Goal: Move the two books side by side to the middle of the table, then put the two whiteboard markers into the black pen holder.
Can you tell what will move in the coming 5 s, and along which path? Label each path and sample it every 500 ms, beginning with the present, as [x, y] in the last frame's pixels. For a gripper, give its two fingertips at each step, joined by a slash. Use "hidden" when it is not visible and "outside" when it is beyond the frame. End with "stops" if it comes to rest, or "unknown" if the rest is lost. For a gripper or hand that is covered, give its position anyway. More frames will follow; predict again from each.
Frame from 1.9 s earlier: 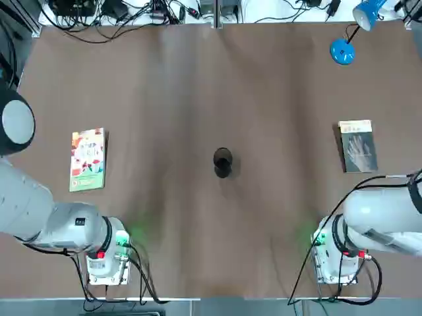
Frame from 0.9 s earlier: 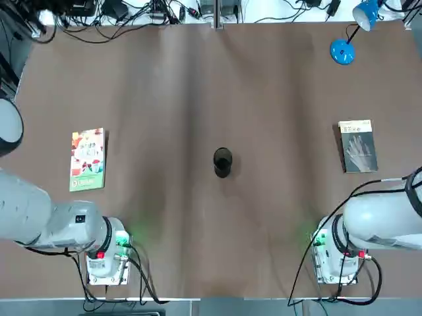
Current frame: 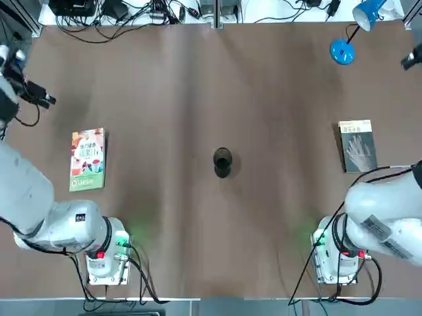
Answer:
colorful book with green band: [88, 160] [88, 160] [88, 160] [88, 160] [88, 160] [88, 160] [88, 160] [89, 163] [91, 163] [90, 151] [92, 126]
left gripper: [55, 101]/[48, 107] [64, 114]/[59, 118] [69, 126]/[66, 129] [71, 132]/[70, 135] [75, 131]/[73, 136] [77, 133]/[74, 138] [78, 134]/[74, 139] [82, 138]/[78, 141] [84, 138]/[80, 141] [82, 125]/[79, 127] [83, 98]/[80, 101]
right gripper: [402, 63]/[405, 68] [378, 96]/[380, 99] [370, 107]/[371, 109] [366, 111]/[368, 113] [363, 115]/[365, 118] [361, 117]/[364, 120] [363, 119]/[365, 122] [363, 120]/[365, 123] [363, 122]/[366, 124] [363, 126]/[366, 128] [363, 126]/[366, 128]

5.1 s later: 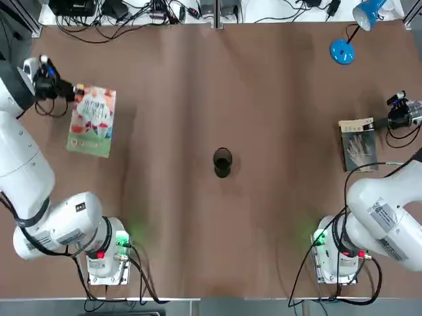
colorful book with green band: [92, 120] [114, 87] [147, 72] [177, 70] [191, 81] [204, 92] [210, 97] stops
dark book with hand picture: [358, 145] [361, 142] [371, 137] [388, 118] [379, 89] [371, 60] [346, 53] [311, 59] [276, 65] [254, 78] [244, 90]
left gripper: [84, 92]/[80, 95] [107, 58]/[103, 61] [139, 43]/[135, 46] [170, 41]/[166, 45] [184, 53]/[180, 57] [197, 66]/[194, 69] [198, 66]/[193, 71] [190, 58]/[182, 65] [182, 51]/[172, 59] [159, 39]/[147, 44] [140, 28]/[127, 30]
right gripper: [363, 126]/[366, 128] [366, 123]/[369, 126] [375, 117]/[378, 119] [391, 95]/[393, 98] [382, 64]/[385, 67] [373, 33]/[377, 36] [349, 26]/[353, 29] [315, 35]/[318, 38] [281, 44]/[284, 47] [259, 58]/[261, 61] [248, 70]/[250, 73]

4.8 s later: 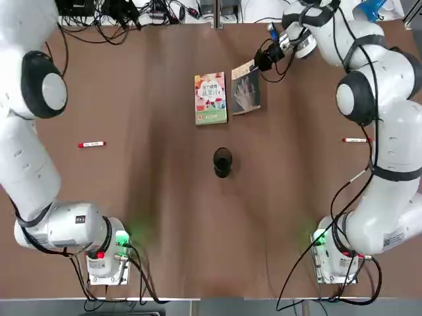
dark book with hand picture: [246, 88] [240, 93] stops
white marker with red cap: [92, 144] [92, 144] [92, 144] [92, 144] [92, 144] [92, 144] [92, 144] [92, 144] [92, 144] [92, 142] [95, 136]
left gripper: [140, 28]/[127, 30] outside outside outside [85, 28]/[69, 32] [80, 59]/[63, 69] [75, 89]/[57, 106] [78, 115]/[66, 135] [86, 125]/[77, 145] [89, 132]/[83, 146] [92, 134]/[89, 139]
right gripper: [250, 68]/[253, 70] [245, 74]/[247, 76] [243, 73]/[248, 77] [258, 67]/[265, 73] [276, 60]/[286, 65] [293, 48]/[306, 48] [311, 36]/[326, 32] [327, 39]/[343, 38] [355, 51]/[372, 51] [383, 69]/[397, 66] [401, 85]/[408, 82]

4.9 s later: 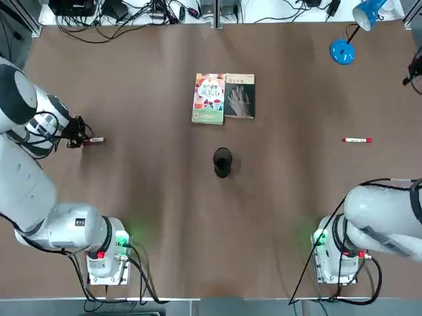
white marker with red cap: [92, 140] [107, 121] [122, 102] [138, 86] [154, 73] [175, 80] [192, 98] [206, 125] [209, 147] [210, 150] [210, 144]
left gripper: [89, 138]/[86, 144] [103, 118]/[100, 123] [118, 98]/[115, 103] [133, 81]/[130, 86] [148, 68]/[145, 72] [170, 73]/[166, 77] [189, 89]/[185, 93] [204, 114]/[199, 117] [209, 135]/[203, 137] [210, 137]/[204, 139] [210, 131]/[204, 133]
right gripper: [404, 83]/[410, 78] [388, 94]/[397, 97] [373, 105]/[384, 117] [363, 115]/[375, 128] [361, 121]/[372, 128] [366, 124]/[368, 131] [369, 120]/[370, 136] [366, 123]/[369, 142] [364, 128]/[368, 147] [363, 133]/[367, 151] [363, 138]/[366, 154]

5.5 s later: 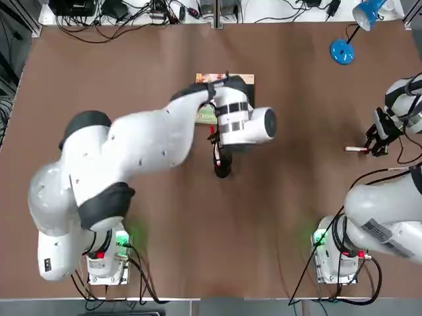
white marker with red cap: [216, 147] [218, 152] [220, 158] [221, 159] [221, 159] [221, 159] [221, 159] [221, 159] [221, 159] hidden hidden
white marker with red cap: [358, 149] [360, 142] [362, 134] [369, 109] [347, 73] [292, 63] [261, 74] hidden [239, 125] [232, 143] [230, 153]
left gripper: [217, 136]/[210, 138] [222, 139]/[211, 139] [227, 142]/[211, 140] [211, 97]/[193, 95] [168, 44]/[152, 48] [116, 19]/[101, 17] [89, 18]/[73, 17] [82, 19]/[66, 19] stops
right gripper: [365, 146]/[367, 153] [367, 139]/[368, 146] [368, 132]/[369, 138] [376, 107]/[377, 114] [358, 71]/[359, 78] [306, 60]/[306, 66] [277, 72]/[278, 79] [255, 90]/[256, 96] [247, 115]/[249, 120] [240, 138]/[241, 144] [236, 148]/[238, 154]

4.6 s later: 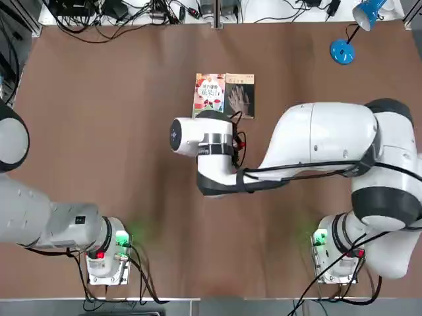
white marker with red cap: [231, 147] [229, 155] [229, 157] [229, 158] hidden hidden hidden [224, 163] stops
right gripper: [238, 143]/[239, 149] [236, 149]/[237, 155] [237, 151]/[238, 157] [237, 152]/[238, 158] [237, 150]/[237, 160] [235, 141]/[235, 162] [244, 107]/[246, 126] [265, 56]/[270, 66] [292, 25]/[298, 36] outside outside

